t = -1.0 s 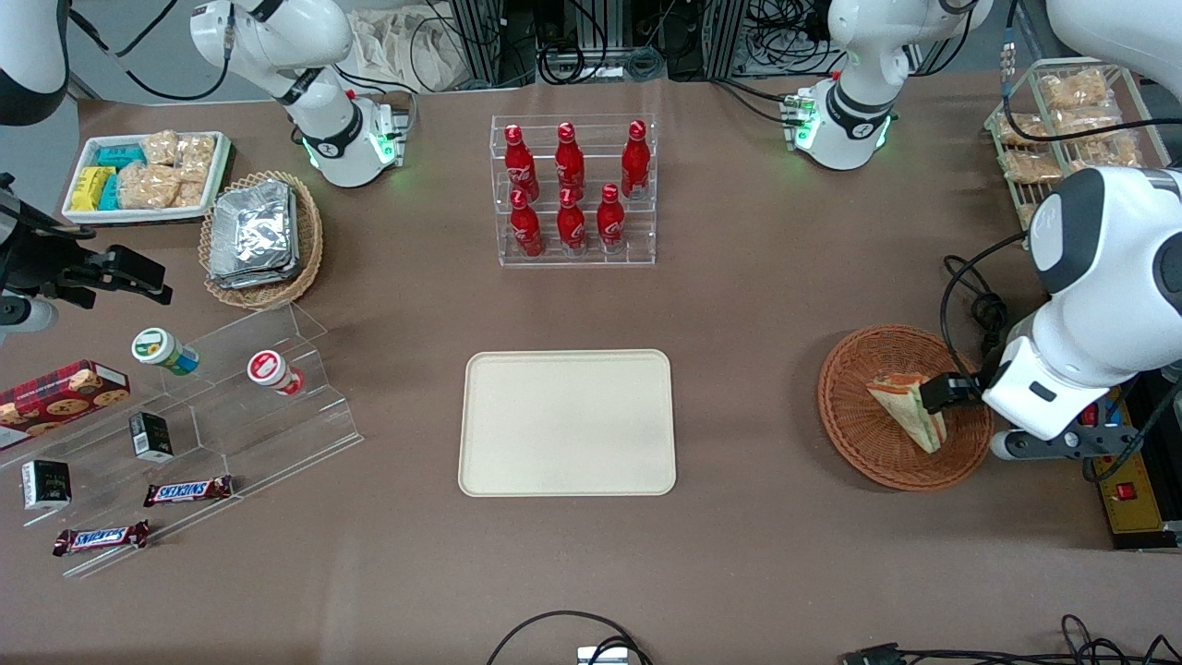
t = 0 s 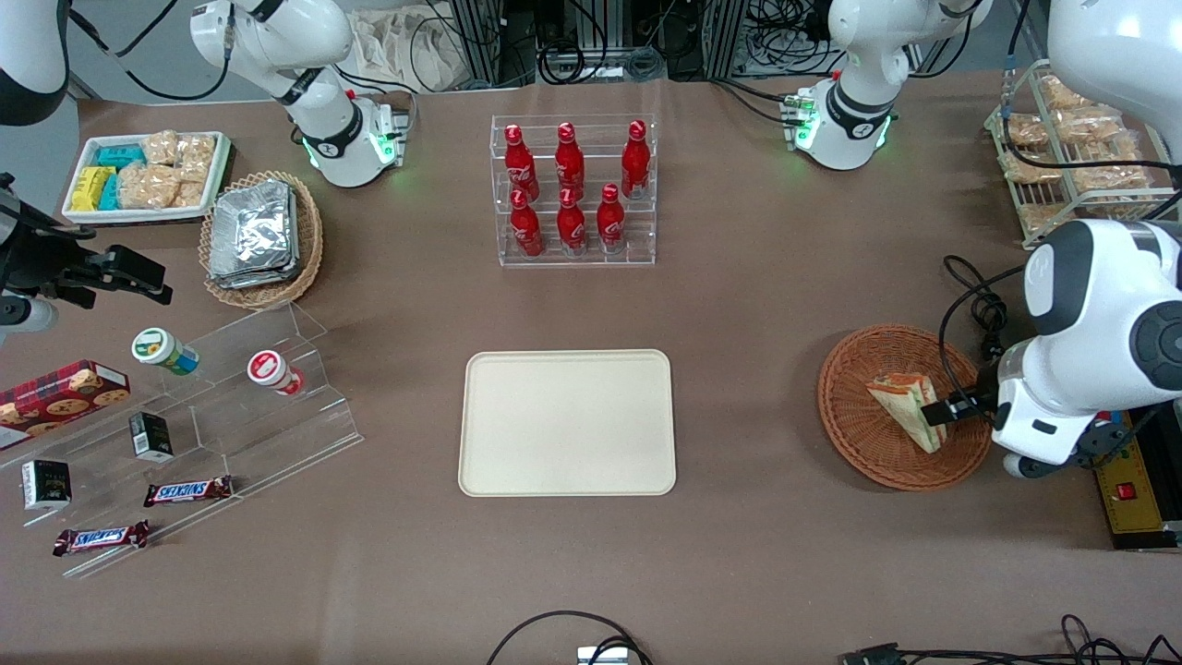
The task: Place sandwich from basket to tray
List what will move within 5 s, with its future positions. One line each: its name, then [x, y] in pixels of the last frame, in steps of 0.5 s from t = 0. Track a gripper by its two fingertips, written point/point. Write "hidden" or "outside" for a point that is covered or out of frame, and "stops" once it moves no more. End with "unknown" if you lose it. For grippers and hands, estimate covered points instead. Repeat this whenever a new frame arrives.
wrapped triangular sandwich: [909, 406] [909, 406] [909, 406] [909, 406] [909, 406] [909, 403] [910, 399] [910, 393] [911, 395] [912, 400] [857, 399]
gripper: [932, 412]/[989, 387] [914, 425]/[949, 386] [918, 411]/[950, 371] [903, 415]/[932, 374] [925, 404]/[937, 392] [921, 406]/[938, 390] [914, 409]/[942, 380] [902, 410]/[936, 372] [910, 399]/[927, 381] [932, 387]/[939, 383] [867, 383]/[875, 381]

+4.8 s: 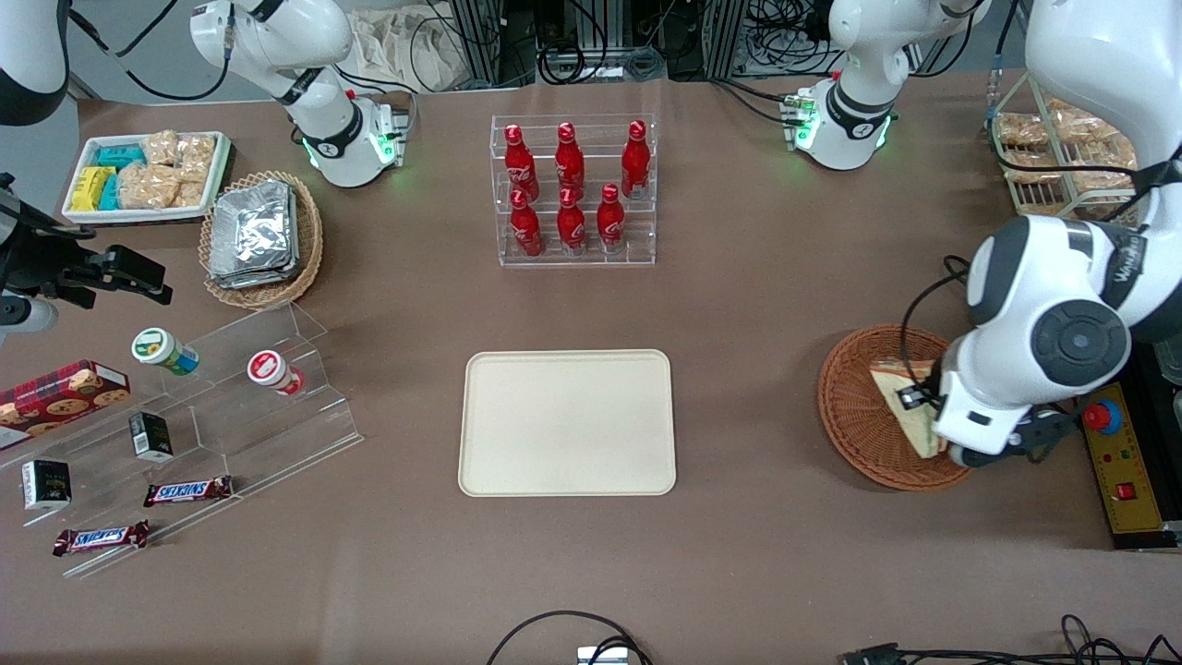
wrapped triangular sandwich: [912, 403] [781, 394] [693, 393] [646, 396] [638, 406] [630, 415] stops
gripper: [923, 391]/[929, 389] [778, 363]/[786, 362] [691, 365]/[698, 366] [654, 372]/[656, 372] [634, 399]/[639, 400] [625, 396]/[633, 396] [618, 409]/[652, 406] [665, 364]/[721, 354] [722, 341]/[777, 327] [754, 345]/[811, 334] [800, 359]/[861, 351]

